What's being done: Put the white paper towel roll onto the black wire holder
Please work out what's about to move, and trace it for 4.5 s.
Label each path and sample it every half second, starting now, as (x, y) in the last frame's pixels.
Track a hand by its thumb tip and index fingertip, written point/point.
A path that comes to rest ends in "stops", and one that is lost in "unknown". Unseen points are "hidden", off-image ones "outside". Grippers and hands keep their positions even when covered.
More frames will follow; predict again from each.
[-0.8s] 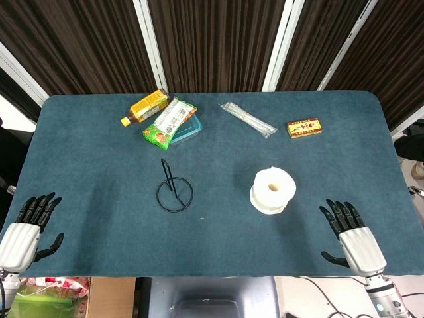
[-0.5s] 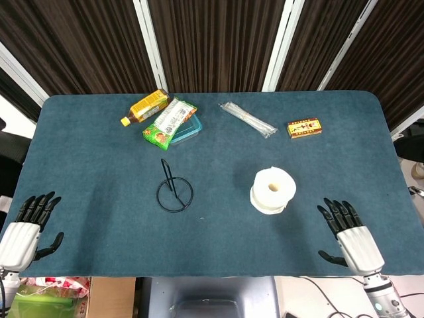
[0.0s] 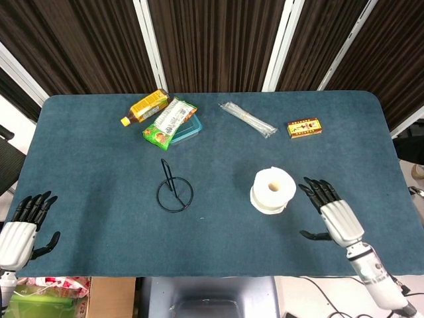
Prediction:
white paper towel roll: (272, 191) (272, 191) (271, 191) (270, 192) (268, 180) (232, 164) (194, 155) (172, 153) (168, 162) (169, 185)
left robot hand: (58, 233)/(56, 197) (58, 230)/(56, 194) (56, 230)/(54, 194) (56, 230)/(52, 194) (56, 229)/(52, 194) (56, 228)/(52, 192) (53, 226)/(49, 191) stops
right robot hand: (301, 232)/(299, 185) (286, 208)/(283, 164) (279, 208)/(276, 164) (274, 206)/(270, 167) (272, 195)/(273, 157) (241, 184)/(241, 137) (201, 176)/(202, 126) (175, 172)/(176, 124) (170, 179)/(170, 134) (181, 179)/(180, 125)

